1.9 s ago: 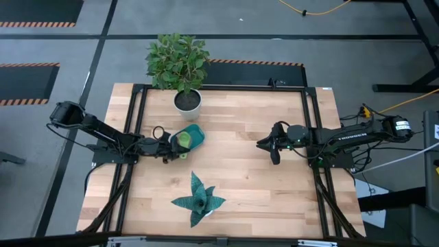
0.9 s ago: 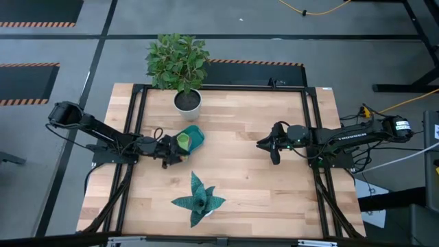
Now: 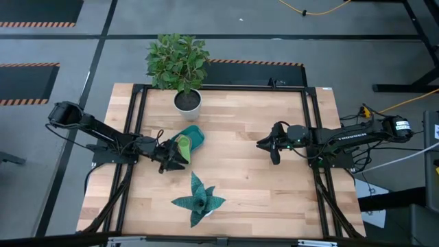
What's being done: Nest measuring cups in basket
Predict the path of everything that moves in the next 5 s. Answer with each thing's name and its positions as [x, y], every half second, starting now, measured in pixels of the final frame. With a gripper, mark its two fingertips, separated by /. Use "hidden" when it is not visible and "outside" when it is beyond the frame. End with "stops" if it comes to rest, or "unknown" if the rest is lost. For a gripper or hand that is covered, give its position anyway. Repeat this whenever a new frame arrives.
green measuring cup: [184, 147] [184, 145] [185, 140] [187, 136] [187, 134] stops
pink measuring cup: [183, 146] [183, 145] [185, 138] stops
grey-blue measuring cup: [182, 145] [182, 144] [184, 136] stops
robot's left gripper: [185, 168]/[189, 164] [186, 163]/[190, 158] [185, 150]/[188, 146] [192, 144]/[190, 141] [184, 138]/[178, 144] [186, 128]/[182, 135] [190, 134]/[189, 142] [190, 137]/[189, 146] [183, 135]/[183, 145] [177, 136]/[176, 146] [176, 132]/[175, 142]

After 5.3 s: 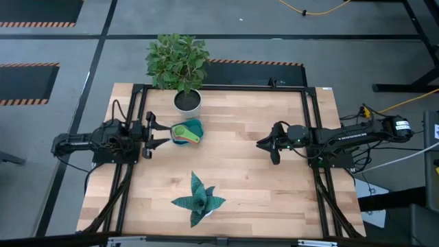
robot's right gripper: [256, 145]/[257, 143] [256, 146]/[256, 143] [267, 150]/[266, 147] [276, 147]/[275, 144] [281, 146]/[280, 142] [280, 148]/[279, 144] stops

